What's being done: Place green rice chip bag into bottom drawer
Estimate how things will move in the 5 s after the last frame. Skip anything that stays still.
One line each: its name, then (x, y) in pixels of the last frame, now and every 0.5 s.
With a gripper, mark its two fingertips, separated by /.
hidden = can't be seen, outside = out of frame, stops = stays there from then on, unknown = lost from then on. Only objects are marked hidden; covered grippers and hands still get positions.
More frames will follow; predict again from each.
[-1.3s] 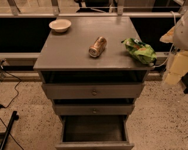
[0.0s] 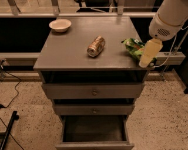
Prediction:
green rice chip bag: (140, 51) (140, 51) (140, 52) (139, 52) (134, 54) (135, 59) (139, 68) (139, 79) (136, 91) (133, 105) (131, 108)
robot gripper with yellow fingers: (142, 66)/(147, 43) (138, 67)/(144, 44) (135, 68)/(142, 47) (133, 69)/(140, 49) (135, 62)/(140, 49) (139, 65)/(142, 52) (146, 74)/(145, 59) (145, 84)/(145, 71) (144, 97)/(143, 84) (142, 111)/(141, 97) (141, 115)/(140, 100)

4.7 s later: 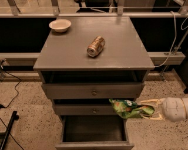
green rice chip bag: (131, 109) (130, 109) (127, 113) (124, 116) (123, 117) (122, 124) (120, 128) (119, 130) (117, 131) (116, 132) (114, 132)
robot gripper with yellow fingers: (141, 116)/(141, 102) (140, 116)/(139, 102) (137, 121)/(136, 108) (132, 123)/(131, 112) (132, 122)/(130, 112) (129, 129)/(128, 120) (127, 132)/(126, 125) (125, 134)/(124, 127) (123, 135)/(123, 128) (122, 135)/(121, 129) (120, 135)/(119, 129)

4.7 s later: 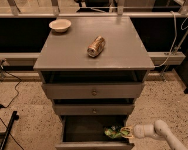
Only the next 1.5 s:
green rice chip bag: (115, 132) (113, 132) (111, 131) (109, 131)
robot gripper with yellow fingers: (121, 135)/(120, 129) (119, 135)/(118, 129) (116, 134)/(116, 129) (115, 134)/(114, 128)

